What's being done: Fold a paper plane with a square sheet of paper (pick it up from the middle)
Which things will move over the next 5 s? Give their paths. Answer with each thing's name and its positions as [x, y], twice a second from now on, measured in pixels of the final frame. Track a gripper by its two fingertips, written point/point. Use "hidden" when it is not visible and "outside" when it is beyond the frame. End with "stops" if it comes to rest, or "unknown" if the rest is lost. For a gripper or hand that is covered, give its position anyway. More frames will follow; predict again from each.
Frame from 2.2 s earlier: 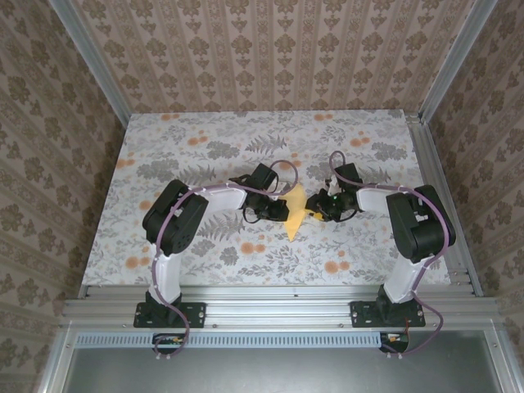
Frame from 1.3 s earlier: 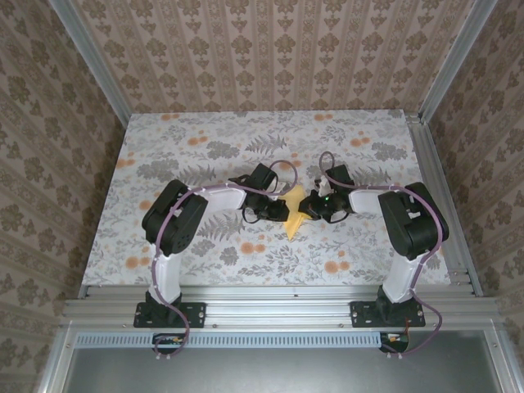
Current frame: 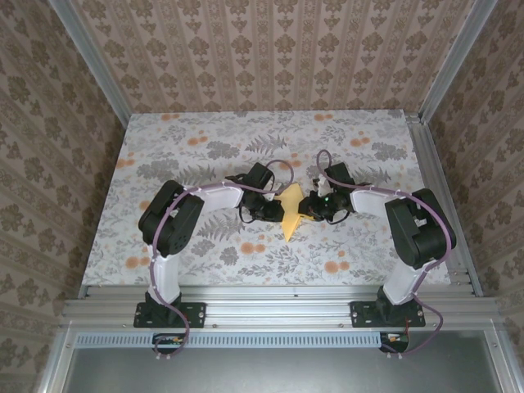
robot's right gripper: [297, 213]/[300, 215] [298, 215]/[299, 215] [294, 213]/[294, 213] [294, 216]/[294, 216] [294, 222]/[298, 223] [290, 223]/[292, 224] [290, 225]/[292, 226] [288, 222]/[293, 224] [290, 219]/[293, 220] [288, 220]/[290, 220] [285, 217]/[289, 219]

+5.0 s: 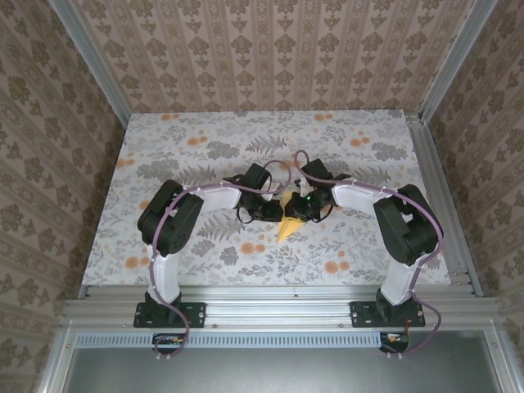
robot's right gripper: [285, 217]/[289, 219] [283, 217]/[288, 219] [282, 215]/[287, 218] [282, 212]/[286, 215] [281, 212]/[285, 215] [281, 208]/[286, 212] [281, 206]/[285, 209] stops

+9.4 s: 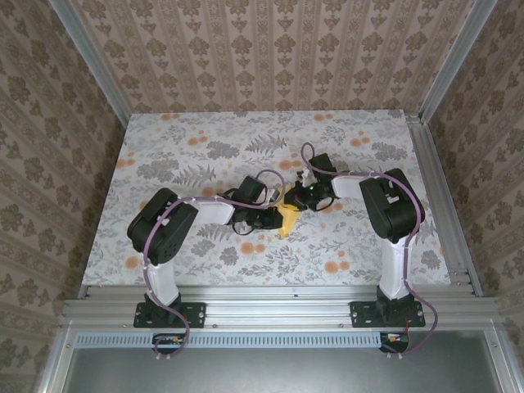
robot's left gripper: [280, 225]/[282, 225] [276, 224]/[281, 224] [279, 223]/[283, 223] [281, 226]/[286, 226] [277, 227]/[283, 227] [281, 229]/[284, 229] [283, 231]/[284, 231] [285, 232]/[286, 232] [283, 230]/[287, 230] [283, 213]/[287, 213] [282, 220]/[286, 221]

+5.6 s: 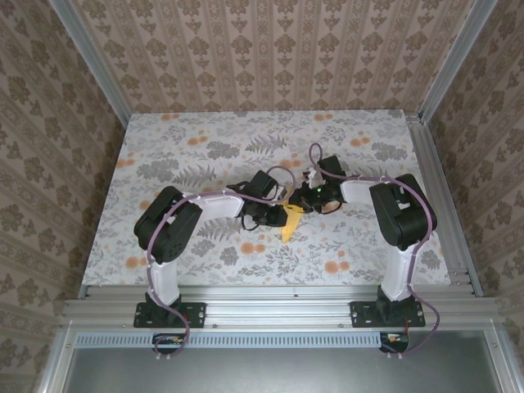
robot's left gripper: [280, 223]/[284, 223] [281, 223]/[284, 223] [280, 223]/[284, 223] [272, 210]/[279, 210] [275, 213]/[284, 212] [280, 215]/[282, 214] [280, 217]/[280, 217] [279, 216]/[279, 216] [279, 218]/[279, 218] [282, 215]/[282, 215] [280, 211]/[288, 211]

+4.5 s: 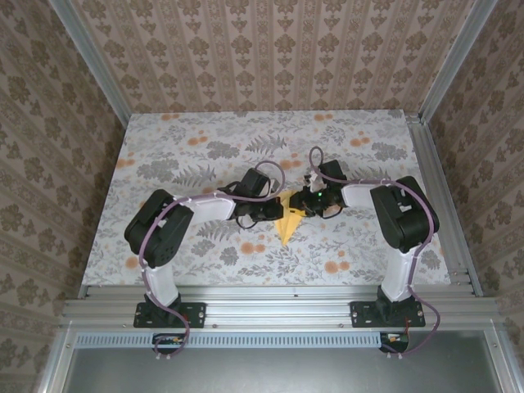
robot's left gripper: [282, 215]/[282, 215] [280, 211]/[288, 211] [277, 216]/[284, 216] [277, 222]/[281, 222] [277, 220]/[280, 220] [275, 224]/[277, 224] stops
robot's right gripper: [287, 208]/[291, 211] [291, 211]/[295, 215] [289, 210]/[294, 215] [287, 214]/[291, 217] [292, 220]/[293, 220] [290, 217]/[293, 219] [290, 218]/[292, 219] [284, 217]/[285, 218] [280, 216]/[280, 216] stops

